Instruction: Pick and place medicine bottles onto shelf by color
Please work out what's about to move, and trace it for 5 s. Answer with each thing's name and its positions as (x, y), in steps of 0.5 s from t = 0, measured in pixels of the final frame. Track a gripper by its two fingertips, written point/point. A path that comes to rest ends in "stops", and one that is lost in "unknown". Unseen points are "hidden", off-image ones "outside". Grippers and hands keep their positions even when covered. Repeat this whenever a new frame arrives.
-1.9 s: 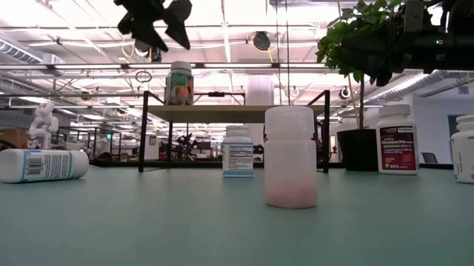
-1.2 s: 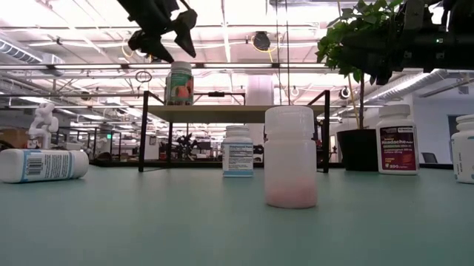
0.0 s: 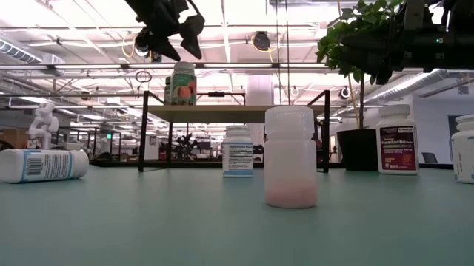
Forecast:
green bottle with peach label: (183, 84) (183, 84) (182, 84) (181, 85) (180, 85) (174, 84) stops
robot's left gripper: (182, 60)/(202, 59) (179, 65)/(199, 64) (178, 69)/(197, 68) (178, 71)/(192, 71) (174, 74)/(189, 74) (164, 69)/(179, 69) (163, 69)/(178, 69) (164, 68)/(179, 68) (161, 60)/(181, 59) (137, 63)/(151, 60) (142, 101)/(146, 92)
robot's right gripper: (343, 49)/(341, 61) (343, 49)/(341, 61) (343, 49)/(341, 62) (343, 50)/(341, 62) (343, 50)/(341, 62) (343, 49)/(341, 61) (343, 47)/(341, 60) (344, 46)/(341, 59) (344, 46)/(341, 59) (346, 40)/(341, 52) (347, 35)/(342, 48)

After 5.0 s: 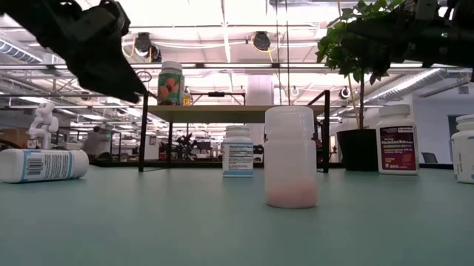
white and blue melatonin bottle: (43, 166) (43, 166) (43, 166) (43, 166) (30, 166) stops
robot's left gripper: (142, 101)/(146, 92) (202, 99)/(206, 95) (191, 126)/(199, 124) (86, 160)/(97, 161) (52, 159)/(63, 165) (62, 160)/(69, 163) (71, 160)/(76, 162) (106, 143)/(109, 142) (63, 132)/(82, 131) (42, 134)/(80, 129) (25, 174)/(64, 168)
robot's right gripper: (347, 35)/(342, 48) (348, 31)/(342, 46) (348, 32)/(342, 46) (348, 30)/(342, 46) (350, 26)/(342, 44) (350, 27)/(342, 45) (335, 24)/(327, 42) (313, 16)/(305, 36) (305, 24)/(298, 46) (311, 32)/(303, 54) (311, 33)/(303, 54)

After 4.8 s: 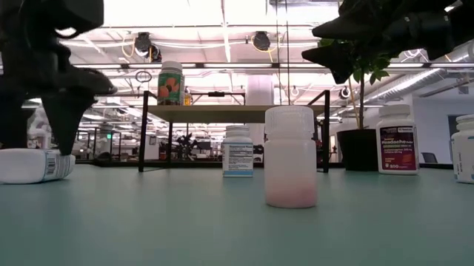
white and blue melatonin bottle: (33, 166) (44, 159) (113, 119) (184, 57) (197, 41) (207, 29) (207, 30) (208, 29) (213, 26) (222, 39) (224, 45)
robot's left gripper: (20, 160)/(64, 157) (36, 176)/(65, 170) (124, 125)/(143, 115) (192, 52)/(206, 33) (203, 36)/(217, 20) (206, 29)/(219, 13) (206, 29)/(220, 13) (214, 23)/outside (206, 8)/outside (218, 22)/(216, 2) (241, 47)/(242, 31)
robot's right gripper: (312, 33)/(303, 54) (308, 44)/(301, 66) (282, 48)/(277, 72) (233, 38)/(239, 65) (216, 17)/(229, 35) (203, 24)/(217, 39) (205, 29)/(213, 40) (204, 36)/(212, 45) (202, 35)/(208, 45) (223, 54)/(223, 60) (225, 60)/(225, 65)

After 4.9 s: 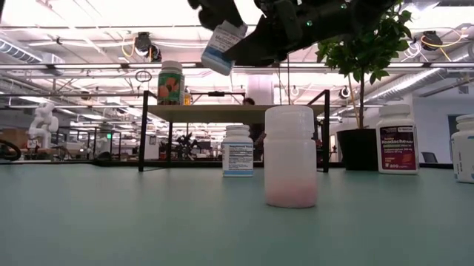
white and blue melatonin bottle: (224, 45) (224, 43) (222, 39) (226, 31) (232, 8) (230, 0) (231, 0) (233, 0) (241, 19) (248, 26) (252, 19)
robot's left gripper: (240, 43)/(241, 28) (241, 44)/(242, 32) (236, 33)/(238, 24) (238, 32)/(241, 25) outside outside outside outside (253, 8)/outside (259, 16)/(263, 6) (263, 7)/outside
robot's right gripper: (225, 60)/(225, 65) (224, 58)/(224, 63) (221, 54)/(224, 58) (249, 62)/(258, 66) (280, 20)/(282, 34) (280, 13)/(281, 29) (281, 9)/(280, 26) outside/(278, 13) outside/(264, 20) stops

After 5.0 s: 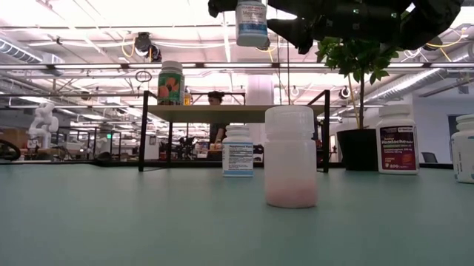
white and blue melatonin bottle: (252, 19) (253, 14) (253, 9) (254, 5) (254, 3) (253, 4) (254, 5) (257, 8) stops
robot's left gripper: (263, 7)/outside (264, 3)/outside outside outside outside outside outside outside outside outside outside
robot's right gripper: (267, 3)/(264, 23) outside/(262, 14) (265, 2)/(262, 21) (245, 9)/(242, 28) (243, 5)/(241, 17) (243, 8)/(241, 19) (244, 14)/(242, 25) stops

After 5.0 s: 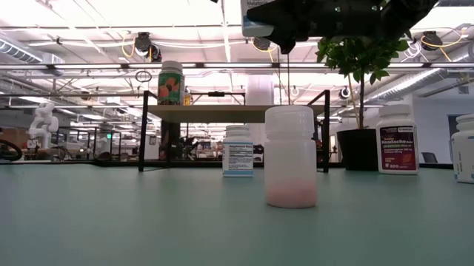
white and blue melatonin bottle: (256, 9) (253, 11) (253, 26) (253, 21) (253, 18) (250, 27) (235, 53) (216, 74) (213, 84) (211, 93) (210, 99)
robot's left gripper: outside outside (246, 13)/outside (251, 9)/outside (254, 4)/outside (252, 11)/(253, 1) (236, 43)/(238, 41) (217, 67)/(220, 65) (220, 79)/(222, 77) (215, 92)/(217, 90) (214, 93)/(216, 91)
robot's right gripper: (247, 15)/(245, 25) (244, 19)/(242, 28) (246, 35)/(244, 42) (245, 29)/(243, 37) (244, 28)/(243, 36) (244, 37)/(246, 48) (253, 44)/(261, 53) (251, 38)/(259, 48) (252, 41)/(260, 49) (253, 45)/(261, 52) (253, 46)/(261, 54)

